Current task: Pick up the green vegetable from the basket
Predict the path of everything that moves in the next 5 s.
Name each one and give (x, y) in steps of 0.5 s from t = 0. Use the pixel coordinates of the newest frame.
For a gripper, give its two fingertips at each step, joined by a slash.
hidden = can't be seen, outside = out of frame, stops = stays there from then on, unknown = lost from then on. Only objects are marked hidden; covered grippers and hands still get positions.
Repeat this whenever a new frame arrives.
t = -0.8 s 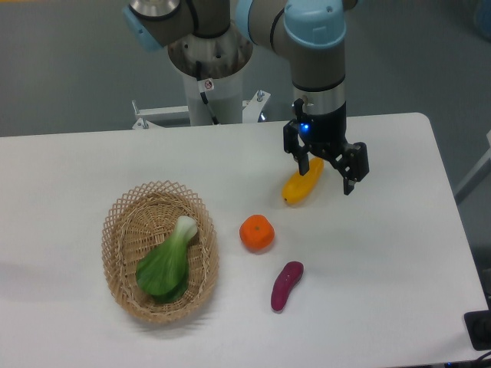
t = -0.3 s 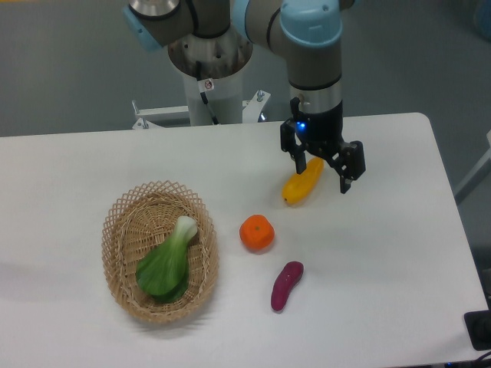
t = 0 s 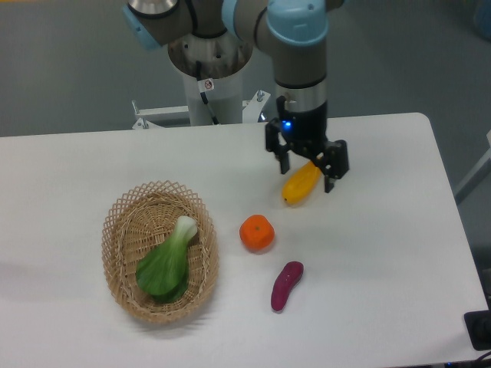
green bok choy: (166, 264) (166, 264) (166, 264) (166, 264) (166, 264) (162, 265) (165, 268) (178, 274) (242, 256) (303, 229) (339, 211)
gripper: (330, 189)/(290, 171) (265, 207)/(220, 195) (205, 233)/(165, 217) (193, 238)/(157, 220) (194, 242)/(160, 224) (184, 240)/(168, 232) (183, 245)/(170, 238) (195, 247)/(181, 241) (261, 232)/(246, 226) (332, 198)/(317, 192) (366, 184)/(352, 178)

